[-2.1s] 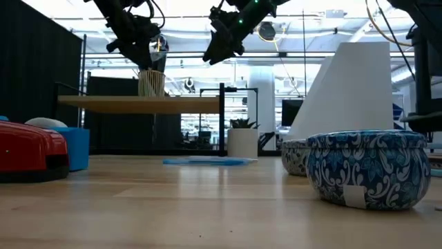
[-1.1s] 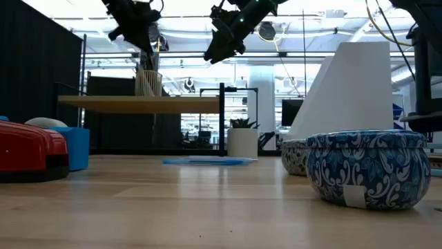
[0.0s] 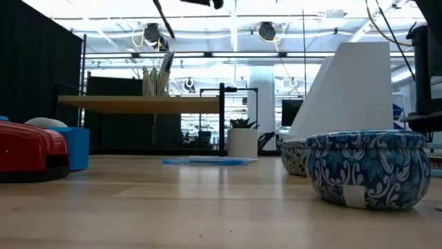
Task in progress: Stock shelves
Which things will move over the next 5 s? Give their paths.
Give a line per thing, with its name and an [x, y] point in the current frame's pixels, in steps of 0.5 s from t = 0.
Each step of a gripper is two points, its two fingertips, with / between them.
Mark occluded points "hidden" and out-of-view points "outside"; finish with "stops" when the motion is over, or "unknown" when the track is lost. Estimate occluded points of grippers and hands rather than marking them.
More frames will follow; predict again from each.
dark brown pencil: [163, 16] [174, 4] [172, 6] [185, 30] [212, 82] [221, 142] [222, 160] stops
left gripper: outside outside outside outside [148, 7]/[150, 4] [146, 5]/[148, 2] [145, 12]/[148, 9] [144, 38]/[151, 34] [143, 60]/[152, 56] [143, 70]/[154, 67] [144, 72]/[151, 70]
right gripper: [181, 1]/[185, 0] [166, 6]/[169, 9] [162, 3]/[165, 7] [177, 29]/[180, 33] [208, 86]/[211, 89] [217, 139]/[220, 142] [218, 134]/[223, 140] [221, 79]/[232, 93] [228, 71]/[237, 84] [233, 75]/[239, 85] [233, 76]/[240, 86]

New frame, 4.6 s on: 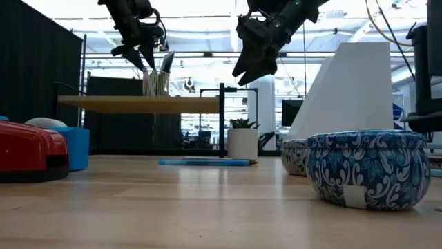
lavender pen: [149, 81] [149, 81] [149, 76] [149, 67] [151, 30] [160, 3] [174, 1] [177, 5] [187, 20] [213, 76] [221, 113]
left gripper: [144, 71]/[154, 69] [144, 72]/[151, 70] [145, 66]/[150, 64] [145, 54]/[149, 53] [142, 15]/[145, 12] outside outside outside outside [154, 17]/[156, 13] [153, 17]/[156, 14]
right gripper: [233, 76]/[240, 86] [233, 76]/[240, 86] [232, 75]/[239, 85] [230, 74]/[238, 84] [215, 56]/[222, 66] [193, 1]/[198, 2] [173, 2]/[176, 4] [167, 2]/[169, 6] [175, 17]/[177, 22] [204, 82]/[207, 85] [210, 118]/[214, 122]

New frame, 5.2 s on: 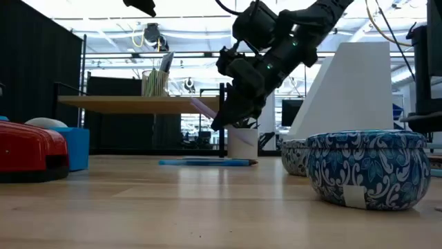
lavender pen: [222, 122] [219, 149] [213, 156] stops
green pen: [151, 82] [151, 82] [151, 82] [151, 82] [151, 82] [151, 82] [151, 82] [151, 82] [150, 81] [149, 72] [152, 40]
left gripper: [153, 17]/[156, 14] [153, 17]/[156, 14] [153, 17]/[156, 14] [151, 28]/[157, 24] [148, 42]/[158, 37] [148, 62]/[158, 58] [147, 70]/[158, 68] [149, 73]/[158, 71] [151, 72]/[156, 71] [151, 62]/[155, 61] [151, 46]/[155, 46]
right gripper: [211, 127]/[215, 131] [209, 156]/[212, 159] [193, 143]/[202, 145] [209, 101]/[217, 106] [224, 69]/[231, 77] [231, 80]/[238, 85] [232, 81]/[238, 86] [232, 81]/[238, 86] [232, 81]/[238, 86] [232, 81]/[238, 86] [225, 68]/[231, 74]

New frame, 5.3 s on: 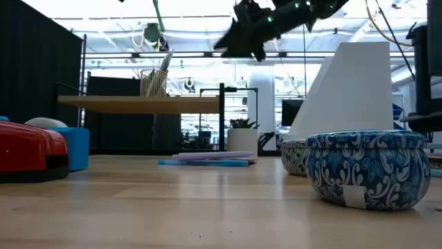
green pen: [157, 12] [168, 1] [172, 4] [181, 18] [203, 60] [215, 112] [221, 142] [218, 159] stops
left gripper: outside outside outside outside [164, 8]/[167, 5] [164, 9]/[167, 6] [162, 10]/[165, 7] [162, 12]/[166, 8] [160, 23]/[165, 16] [150, 49]/[160, 44] [151, 70]/[162, 65]
right gripper: [213, 48]/[221, 57] [186, 3]/[189, 6] [167, 7]/[170, 11] [169, 15]/[173, 21] [197, 69]/[201, 72] [210, 122]/[213, 125] [216, 141]/[219, 144] [210, 117]/[214, 122] [209, 67]/[215, 76] [212, 55]/[216, 64] [219, 61]/[221, 70]

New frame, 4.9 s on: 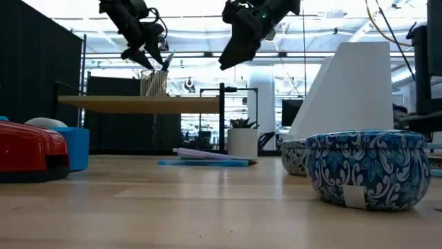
black pen: [149, 82] [149, 82] [149, 82] [149, 82] [148, 82] [147, 81] [145, 73] [146, 49] [151, 10] [162, 4] [173, 7]
left gripper: [152, 69]/[163, 64] [149, 73]/[160, 69] [148, 75]/[158, 71] [149, 75]/[159, 71] [149, 74]/[157, 71] [150, 73]/[154, 71] [150, 63]/[154, 61] [147, 33]/[150, 31] outside outside outside
right gripper: [219, 61]/[221, 70] [219, 61]/[221, 70] [217, 60]/[221, 69] [216, 60]/[220, 69] [216, 60]/[219, 69] [214, 58]/[218, 67] [213, 58]/[218, 67] [205, 49]/[210, 58] [190, 19]/[193, 23] [184, 10]/[186, 13] [179, 8]/[181, 12]

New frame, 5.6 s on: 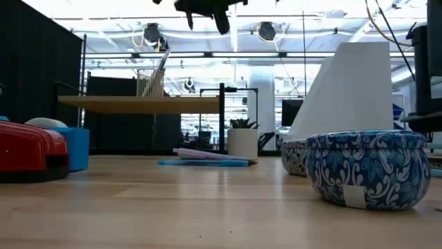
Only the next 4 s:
black pen: [188, 10] [207, 59] [218, 99] [218, 127] [218, 150] [217, 155] [216, 159] stops
left gripper: outside outside [171, 10]/[173, 7] [171, 10]/[173, 7] [169, 11]/[173, 8] [164, 20]/[169, 16] [160, 27]/[167, 22] [163, 30]/[171, 27] [165, 32]/[175, 31]
right gripper: [174, 5]/[176, 10] [196, 63]/[199, 67] [209, 106]/[212, 108] [208, 126]/[212, 129] [208, 130]/[211, 134] [207, 71]/[212, 80] [207, 27]/[214, 39] [215, 42]/[221, 51] [222, 57]/[228, 63]

